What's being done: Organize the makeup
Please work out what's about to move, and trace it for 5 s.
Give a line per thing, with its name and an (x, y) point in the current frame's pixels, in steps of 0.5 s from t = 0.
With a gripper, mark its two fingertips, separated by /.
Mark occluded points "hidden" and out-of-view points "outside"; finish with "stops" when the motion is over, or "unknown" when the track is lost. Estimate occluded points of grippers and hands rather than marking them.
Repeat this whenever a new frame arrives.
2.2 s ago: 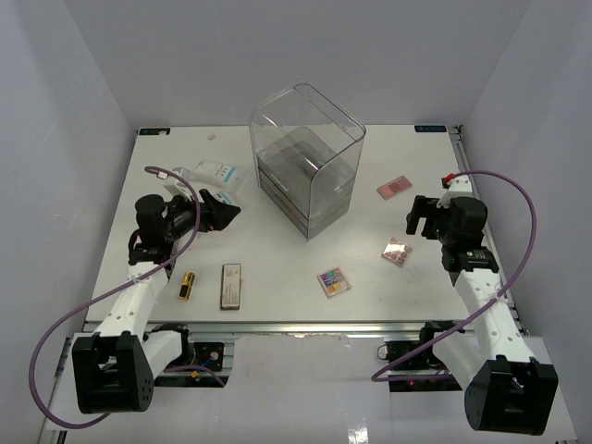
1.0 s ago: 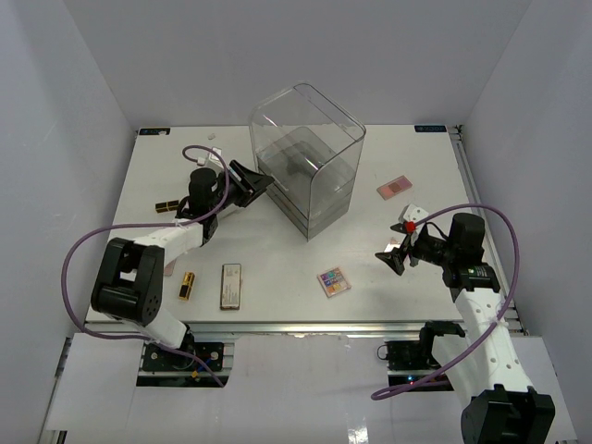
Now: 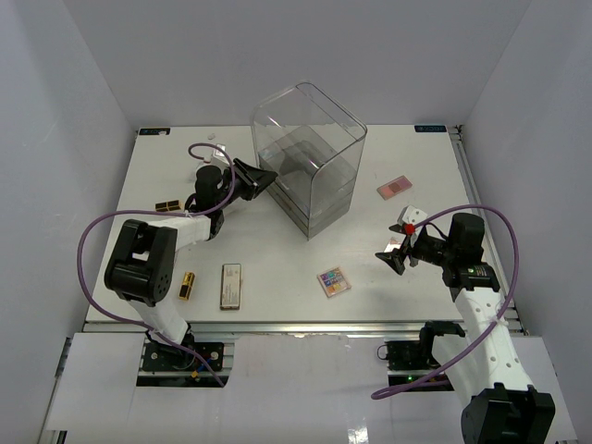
robot's left gripper: (274, 178)/(276, 174) (275, 178)/(277, 174) (278, 175)/(278, 174) (273, 175)/(273, 174) (263, 166)/(263, 165) (262, 161)/(263, 160) (263, 154)/(263, 154) (263, 154)/(263, 153) (260, 154)/(261, 151) (214, 172)/(224, 161) (213, 227)/(222, 205)
robot's right gripper: (375, 253)/(389, 228) (375, 253)/(389, 228) (375, 253)/(389, 228) (371, 256)/(382, 232) (335, 218)/(344, 197) (316, 208)/(327, 196) (302, 196)/(314, 187) (296, 183)/(303, 180) (299, 180)/(300, 179) stops

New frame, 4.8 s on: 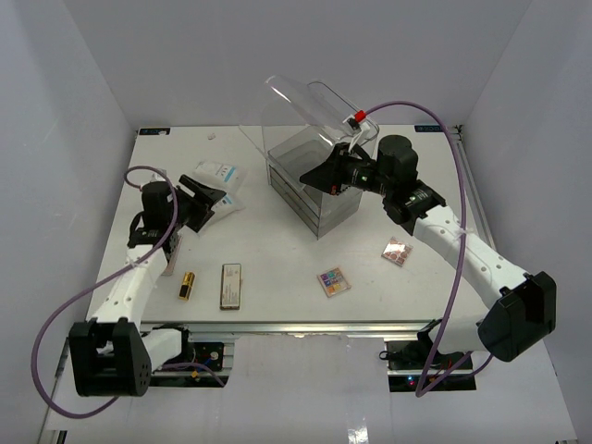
white packet with blue label: (216, 207) (216, 207) (221, 205) (222, 204) (247, 196) (286, 182) (308, 163) (321, 160) (323, 169) (324, 179) (326, 187)
robot's left gripper: (213, 211)/(224, 193) (207, 226)/(212, 203) (210, 218)/(210, 214) (213, 212)/(213, 211) (236, 208)/(237, 207) (273, 194)/(274, 193) (303, 177)/(303, 176) (318, 173)/(319, 172) (318, 184)/(322, 174) (306, 186)/(313, 175) (258, 217)/(265, 204)

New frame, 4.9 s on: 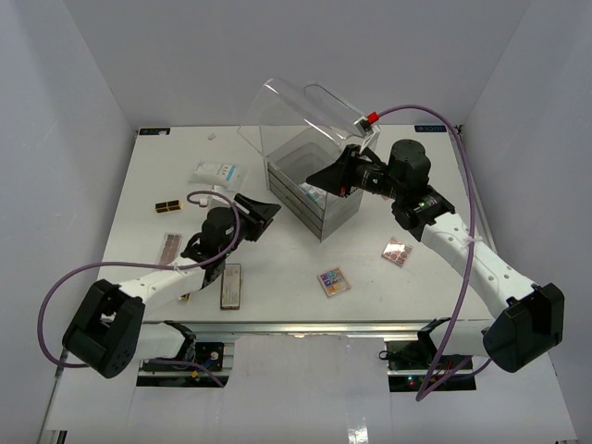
white packet with blue label: (218, 175) (218, 175) (218, 175) (219, 179) (238, 181) (283, 190) (294, 169) (306, 157) (315, 157) (314, 169) (312, 169)
robot's left gripper: (270, 217)/(278, 205) (216, 192)/(222, 175) (208, 187)/(214, 170) (214, 179)/(214, 179) (233, 180)/(233, 180) (274, 190)/(274, 190) (288, 167)/(288, 167) (299, 155)/(299, 155) (303, 160)/(311, 146) (298, 176)/(309, 160) (261, 220)/(273, 207)
robot's right gripper: (307, 179)/(307, 178) (308, 178)/(308, 178) (308, 178)/(309, 178) (310, 177)/(310, 177) (314, 179)/(315, 179) (314, 179)/(315, 179) (315, 179)/(316, 178) (316, 178)/(317, 177) stops

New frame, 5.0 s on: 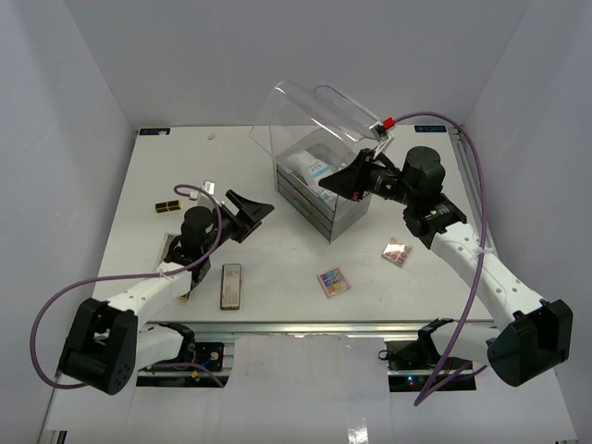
robot's left gripper: (261, 220)/(273, 207) (275, 198)/(285, 185) (286, 175)/(292, 163) (285, 179)/(292, 166) (267, 231)/(279, 214) (286, 207)/(295, 194) (296, 191)/(297, 188) (293, 193)/(293, 193) (272, 217)/(274, 213) (259, 218)/(270, 206) (216, 208)/(239, 206)
robot's right gripper: (320, 180)/(321, 180) (320, 180)/(321, 180) (319, 182)/(326, 178) (336, 233)/(343, 204) (352, 245)/(357, 215) (369, 241)/(375, 216) (374, 240)/(380, 216) (377, 239)/(384, 215) (379, 235)/(388, 213) (383, 233)/(396, 211) (388, 260)/(405, 238)

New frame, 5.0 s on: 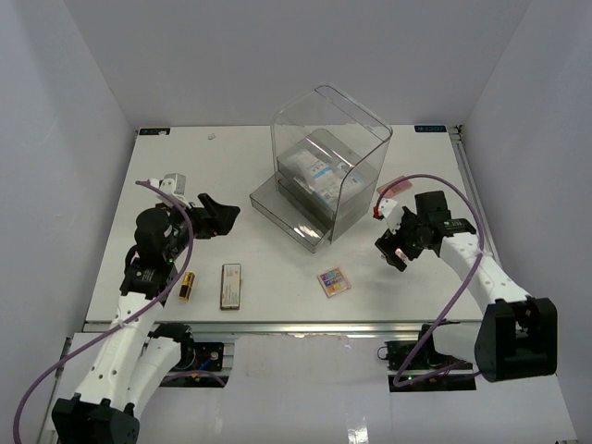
square pink-brown eyeshadow palette: (397, 252) (397, 252) (395, 252) (385, 262) (324, 277) hidden hidden hidden (279, 203) stops
robot's left gripper: (213, 209)/(238, 208) (199, 217)/(228, 217) (198, 217)/(227, 218) (198, 217)/(227, 218) (200, 221)/(228, 221) (199, 228)/(227, 228) (199, 229)/(226, 229) (195, 229)/(222, 229) (197, 229)/(224, 230) (226, 249)/(246, 245) (269, 291)/(293, 288)
robot's right gripper: (389, 261)/(405, 240) (391, 264)/(407, 243) (390, 261)/(402, 243) (384, 269)/(391, 248) (332, 295)/(325, 268) (281, 241)/(288, 216) (264, 203)/(276, 181) (272, 202)/(284, 181) (265, 209)/(279, 181) (320, 243)/(320, 206) (368, 249)/(382, 221)

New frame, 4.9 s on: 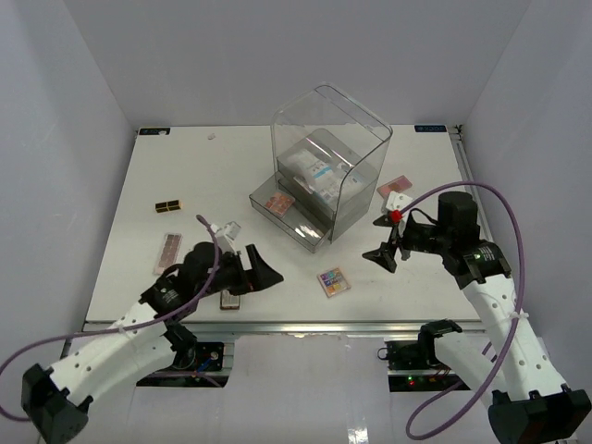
multicolored eyeshadow palette: (334, 282) (334, 282) hidden hidden hidden hidden hidden hidden hidden (283, 196) (285, 198)
robot's left gripper: (261, 281)/(282, 278) (304, 292)/(334, 286) (322, 290)/(350, 279) (320, 290)/(346, 279) (319, 290)/(343, 281) (304, 302)/(329, 296) (284, 280)/(311, 270) (262, 199)/(285, 184) (270, 191)/(290, 177) (270, 200)/(293, 184) (267, 195)/(292, 178)
robot's right gripper: (362, 254)/(372, 224) (382, 244)/(399, 222) (385, 241)/(404, 221) stops

